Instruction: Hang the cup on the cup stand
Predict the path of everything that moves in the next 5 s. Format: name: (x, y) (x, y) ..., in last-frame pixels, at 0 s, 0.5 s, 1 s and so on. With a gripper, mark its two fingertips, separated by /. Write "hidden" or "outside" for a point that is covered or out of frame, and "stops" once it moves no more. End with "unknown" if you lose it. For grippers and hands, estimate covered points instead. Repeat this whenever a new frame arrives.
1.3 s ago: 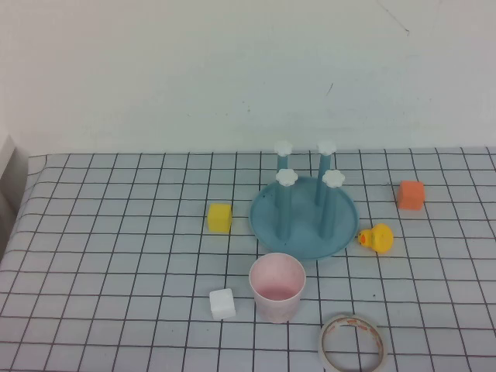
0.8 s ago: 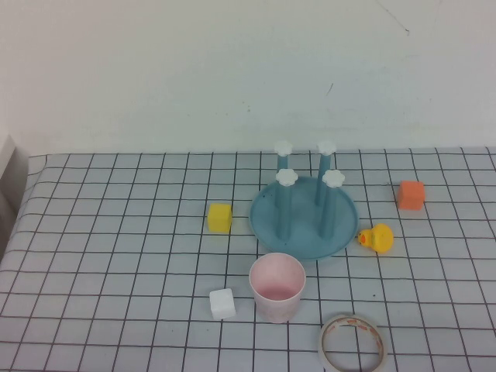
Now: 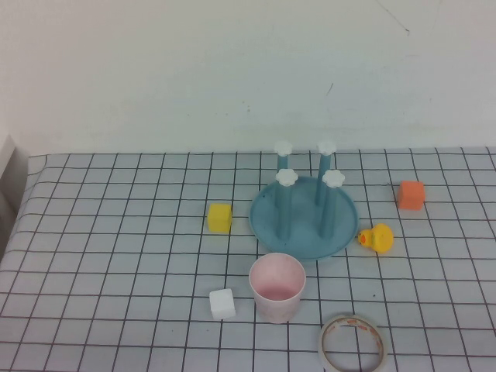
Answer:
robot's left gripper: outside outside outside outside outside (52, 339)/(52, 339) (93, 331)/(93, 331) (94, 332)/(94, 332) (101, 330)/(101, 330) (108, 330)/(108, 330) (110, 328)/(110, 328)
robot's right gripper: outside outside outside outside (482, 263)/(482, 263) (404, 267)/(404, 267) (345, 173)/(345, 173) (468, 135)/(468, 135) (383, 253)/(383, 253) (298, 264)/(318, 251) (283, 286)/(301, 274)

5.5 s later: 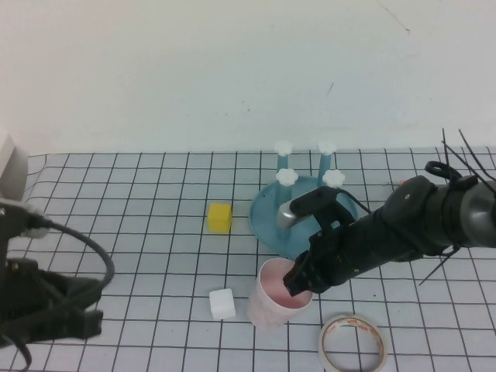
pink cup: (280, 293) (293, 162) (297, 113) (277, 181) (221, 220) (188, 208) (174, 200) (166, 193) (157, 186) (118, 78) (219, 50)
robot's left gripper: (97, 283)/(97, 283) (157, 204)/(157, 204) (163, 198)/(168, 191) (159, 208)/(163, 157) (158, 208)/(159, 154) (158, 208)/(156, 152) (155, 217)/(159, 167) (142, 212)/(150, 168) (129, 159)/(143, 121) (79, 32)/(111, 7) outside/(252, 13)
robot's right gripper: (290, 283)/(292, 282) (298, 105)/(300, 103) (312, 75)/(314, 72) (288, 145)/(289, 141) (214, 176)/(214, 173) (184, 158)/(184, 155) (164, 192)/(164, 189) (160, 208)/(160, 191) (195, 224)/(205, 172) (292, 242)/(312, 184) (328, 367)/(330, 354)

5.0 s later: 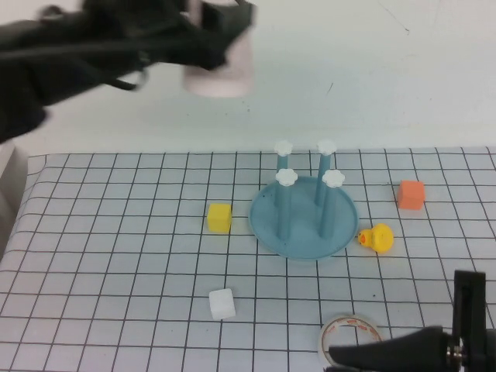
pink cup: (219, 50) (268, 94) (285, 119) (286, 125) (282, 143) (275, 166) (276, 165) (276, 166) (276, 166) (278, 164) (275, 167)
robot's left gripper: outside/(252, 13) (288, 64)/(316, 87) (292, 86)/(317, 108) (290, 89)/(315, 111) (295, 91)/(323, 114) (294, 80)/(312, 95) (188, 34)/(188, 34) outside outside outside outside
robot's right gripper: (328, 367)/(330, 354) (329, 370)/(329, 370) (339, 344)/(339, 344) (340, 340)/(340, 340) (336, 351)/(336, 351) (334, 357)/(334, 357) outside outside (390, 350)/(390, 350) outside outside

